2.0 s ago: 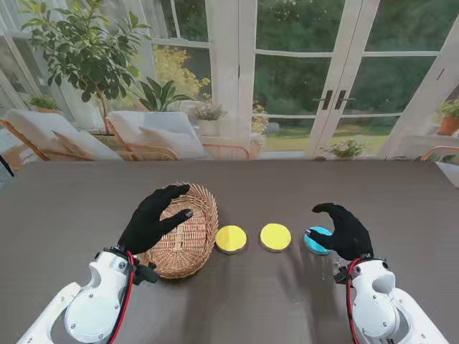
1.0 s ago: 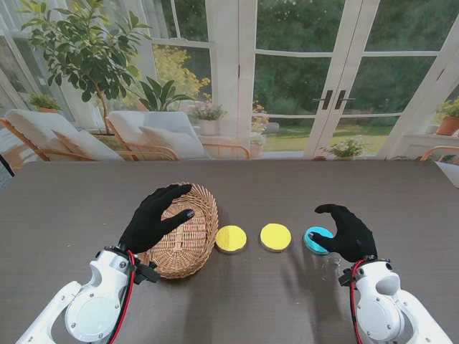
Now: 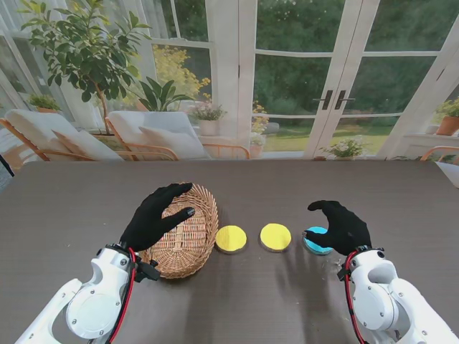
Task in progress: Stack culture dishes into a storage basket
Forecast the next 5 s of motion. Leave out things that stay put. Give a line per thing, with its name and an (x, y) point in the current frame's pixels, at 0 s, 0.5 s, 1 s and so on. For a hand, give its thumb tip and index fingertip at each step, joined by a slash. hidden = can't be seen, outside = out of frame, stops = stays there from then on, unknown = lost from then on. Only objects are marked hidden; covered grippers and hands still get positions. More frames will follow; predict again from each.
blue culture dish: (318, 240) (318, 240) (318, 240) (318, 240) (319, 240) (320, 239) (322, 239) (316, 240) (293, 278) (272, 302) (261, 297)
right hand: (304, 233)/(308, 209) (296, 238)/(298, 211) (304, 255)/(302, 220) (308, 258)/(306, 224) (313, 262)/(307, 226) (316, 256)/(310, 224) (318, 255)/(312, 224) (315, 257)/(305, 224) (295, 300)/(277, 262) (275, 324)/(254, 285) (264, 320)/(242, 282)

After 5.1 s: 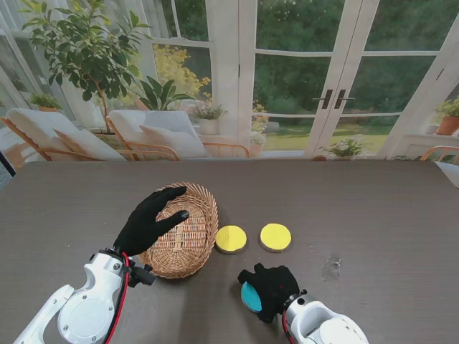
right hand: (262, 319)/(240, 281) (263, 313)/(242, 276) (260, 303)/(245, 264) (250, 265)/(247, 234) (252, 253)/(255, 222) (257, 257)/(259, 223) (261, 256)/(263, 222) (264, 254)/(265, 222) (268, 254)/(263, 223) (270, 253)/(263, 223) (274, 253)/(267, 222)

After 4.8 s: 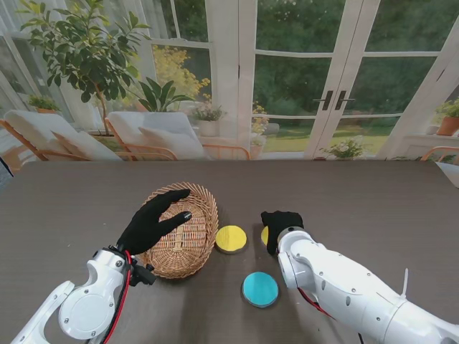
yellow culture dish: (276, 237) (283, 236) (283, 251) (282, 273) (277, 286) (269, 288) (260, 289) (260, 286) stops
right hand: (271, 253)/(264, 222) (279, 254)/(272, 221) (281, 270)/(270, 235) (282, 293)/(266, 258) (277, 307)/(260, 271) (269, 309)/(251, 272) (261, 311)/(242, 274) (260, 309)/(242, 271) (259, 309)/(240, 271) (258, 309)/(239, 271) (253, 308)/(239, 269)

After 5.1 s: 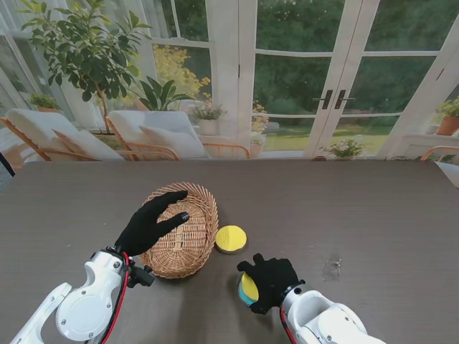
right hand: (252, 307)/(239, 269) (237, 287)/(236, 250) (228, 267)/(233, 230) (222, 262)/(227, 224) (219, 261)/(224, 223) (217, 258)/(222, 221) (216, 256)/(222, 221) (217, 256)/(223, 221) (219, 257)/(223, 222) (223, 257)/(223, 222) (229, 255)/(226, 222)

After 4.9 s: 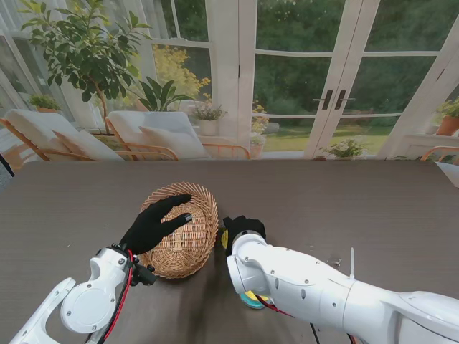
yellow culture dish: (236, 240) (240, 236) (239, 240) (238, 242) (238, 242) (240, 239) (248, 232) (262, 239) (271, 264) (261, 279) (260, 280)
right hand: (228, 256)/(225, 223) (232, 252)/(229, 220) (232, 256)/(227, 224) (231, 257)/(226, 225) (230, 256)/(225, 225) (232, 254)/(227, 222) (242, 249)/(236, 216) (259, 259)/(248, 223) (271, 284)/(254, 248) (263, 300)/(244, 263) (262, 301)/(243, 264)

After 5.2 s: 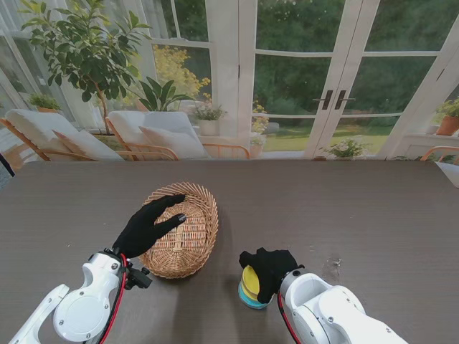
right hand: (261, 301)/(242, 264) (260, 302)/(239, 266) (260, 302)/(238, 267) (262, 303)/(239, 266) (262, 304)/(239, 268) (262, 305)/(238, 267) (261, 305)/(241, 264) (257, 305)/(239, 264) stops

